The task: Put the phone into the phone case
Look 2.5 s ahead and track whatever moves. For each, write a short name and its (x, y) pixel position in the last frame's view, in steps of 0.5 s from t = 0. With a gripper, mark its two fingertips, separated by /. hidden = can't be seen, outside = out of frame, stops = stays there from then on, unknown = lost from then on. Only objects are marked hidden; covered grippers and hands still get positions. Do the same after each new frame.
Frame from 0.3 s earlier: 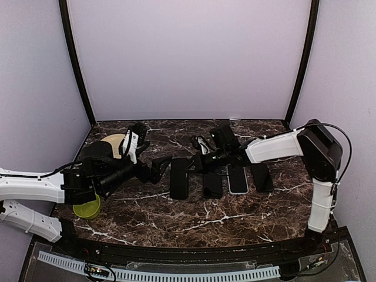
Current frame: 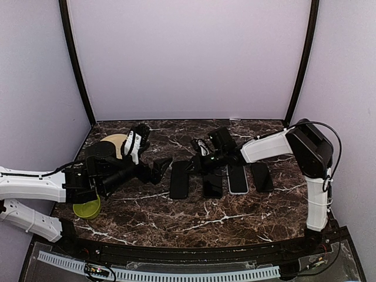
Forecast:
robot's left gripper: (149, 144)/(171, 159) (150, 144)/(172, 159) (149, 145)/(172, 160) (110, 129)/(133, 130) (73, 135)/(95, 131) (82, 145)/(103, 146)
robot's right gripper: (184, 171)/(187, 172) (188, 172)/(194, 173) (185, 149)/(202, 146) (250, 114)/(269, 116) (286, 141)/(306, 143) (294, 151)/(314, 156)

